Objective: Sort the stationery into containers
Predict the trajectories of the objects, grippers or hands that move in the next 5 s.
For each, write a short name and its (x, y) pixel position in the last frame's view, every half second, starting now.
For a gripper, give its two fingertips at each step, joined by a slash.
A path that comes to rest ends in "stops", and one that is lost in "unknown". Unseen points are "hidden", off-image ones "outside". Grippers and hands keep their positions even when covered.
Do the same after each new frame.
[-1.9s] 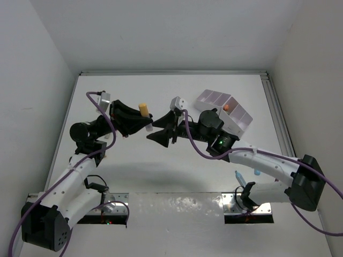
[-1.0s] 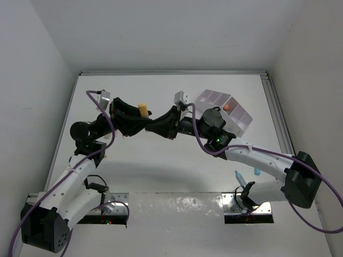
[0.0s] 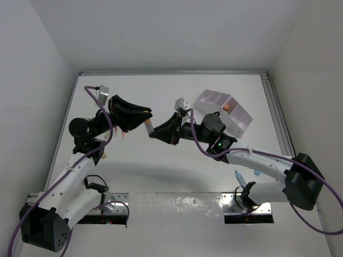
orange-capped highlighter: (148, 123) (148, 123) (148, 123) (154, 120) (157, 116) (152, 116) (149, 118) (151, 123) (152, 123) (167, 113) (183, 102)
robot's left gripper: (151, 109)/(151, 113) (151, 109)/(152, 112) (151, 109)/(152, 113) (151, 107)/(153, 116) (152, 114)/(153, 119) (153, 115)/(154, 120) (153, 118)/(154, 120) (154, 123)/(155, 126) (155, 124)/(155, 128) (155, 123)/(155, 127) (152, 113)/(156, 133)
robot's right gripper: (150, 132)/(150, 131) (150, 132)/(150, 131) (150, 132)/(150, 131) (154, 129)/(154, 128) (158, 125)/(158, 124) (151, 124)/(151, 123) (148, 126)/(149, 124) (163, 125)/(168, 112) (150, 124)/(154, 110) (147, 120)/(147, 118) (165, 111)/(166, 109)

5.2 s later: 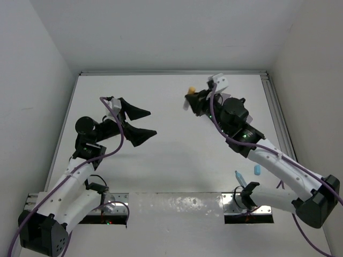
orange-capped highlighter: (189, 99) hidden hidden hidden hidden hidden (232, 105) stops
blue highlighter body: (241, 179) (241, 179) (241, 179) (241, 179) (241, 179) (241, 179) (241, 179) (239, 182) (237, 186) stops
robot's left gripper: (150, 112)/(156, 131) (147, 112)/(155, 129) (145, 111)/(155, 127) (144, 111)/(154, 126) (144, 111)/(154, 126) (143, 111)/(154, 126) (141, 113)/(152, 127) (139, 112)/(150, 127) stops
robot's right gripper: (188, 94)/(191, 93) (243, 92)/(246, 93) (240, 96)/(242, 97) (235, 100)/(237, 101) (231, 100)/(238, 103) (228, 99)/(243, 103) (231, 162)/(247, 168) (229, 173)/(242, 180) (236, 167)/(246, 175) (241, 169)/(248, 180) (239, 172)/(246, 185)

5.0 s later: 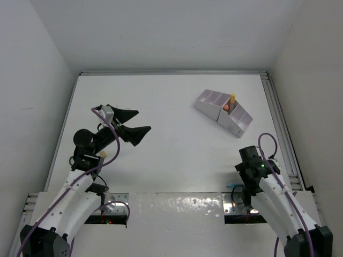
blue highlighter body: (236, 187) (236, 185) (236, 184) (236, 187) (235, 190) (235, 190) (235, 190) (224, 180) (212, 169) (201, 159) (190, 149)
robot's right gripper: (239, 172)/(246, 185) (237, 171)/(246, 183) (233, 162)/(242, 173) (231, 172)/(239, 183) (232, 174)/(241, 185) (233, 175)/(242, 187) (230, 179)/(241, 189) (228, 182)/(238, 191) (223, 171)/(232, 177) (218, 165)/(221, 166) (180, 145)/(188, 142)

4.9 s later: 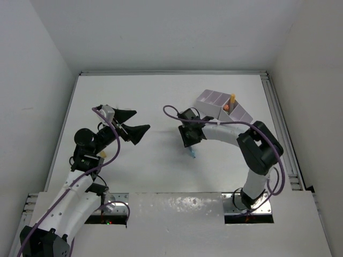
blue highlighter body: (190, 149) (184, 148) (181, 147) (181, 147) (181, 147) (181, 147) (181, 147) (181, 147) (181, 147) hidden hidden
robot's left gripper: (136, 111)/(149, 124) (135, 112)/(149, 126) (137, 110)/(151, 123) (137, 100)/(151, 112) (138, 100)/(151, 114) (137, 100)/(151, 115) (138, 103)/(151, 118) (141, 124)/(147, 139) (173, 132)/(167, 148) (182, 140)/(175, 153) (182, 144)/(179, 147)
robot's right gripper: (186, 146)/(190, 144) (184, 134)/(199, 131) (246, 152)/(259, 167) (259, 156)/(266, 175) (257, 158)/(264, 175) (255, 159)/(263, 175) (256, 163)/(259, 169) (251, 163)/(251, 163) (247, 164)/(248, 165) (244, 166)/(245, 167) (241, 169)/(242, 169)

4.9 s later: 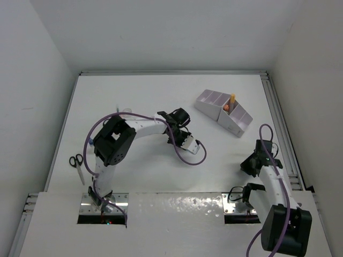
blue highlighter body: hidden (179, 142) (175, 139) (162, 135) (156, 134) (156, 132) (156, 132) (156, 132) (163, 132) (177, 129) (181, 121)
blue highlighter cap: hidden (251, 171) (251, 171) (251, 171) (251, 171) (251, 171) (250, 170) (251, 170) (249, 156) (235, 115) (205, 83)
robot's left gripper: (182, 143)/(180, 147) (177, 144)/(175, 147) (169, 136)/(169, 141) (157, 134)/(160, 138) (152, 133)/(155, 137) (152, 132)/(155, 136) (151, 132)/(154, 135) (151, 132)/(154, 135) (156, 133)/(159, 137) (177, 128)/(179, 132) (181, 119)/(182, 123)
robot's right gripper: (242, 168)/(242, 169) (230, 167)/(231, 167) (223, 161)/(227, 162) (246, 154)/(259, 167) (246, 163)/(257, 177) (250, 161)/(251, 175) (249, 166)/(249, 174) (250, 168)/(251, 174) (250, 164)/(251, 166) (240, 116)/(242, 117) (195, 81)/(196, 79)

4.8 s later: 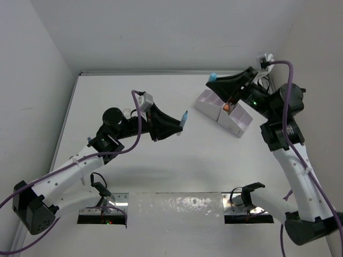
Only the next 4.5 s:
blue highlighter body: (182, 123) (178, 117) (177, 117) (177, 118) (178, 120) (179, 125) (180, 131) (179, 131) (176, 129) (173, 126)
blue highlighter cap: (212, 79) (189, 90) (180, 95) (178, 98) (178, 104) (177, 114) (178, 120) (178, 121) (175, 119) (171, 117)
robot's left gripper: (181, 122)/(182, 127) (178, 116)/(179, 120) (177, 118)/(178, 122) (177, 118)/(178, 122) (177, 119)/(178, 123) (179, 124)/(179, 128) (181, 131)/(181, 135) (180, 132)/(180, 136) (178, 128)/(178, 133) (177, 125)/(177, 133)
robot's right gripper: (208, 81)/(210, 79) (184, 92)/(184, 88) (178, 97)/(178, 94) (175, 101)/(175, 98) (176, 107)/(177, 103) (174, 118)/(174, 114) (177, 125)/(177, 121) (176, 126)/(177, 122) (172, 126)/(172, 124) (167, 124)/(168, 121)

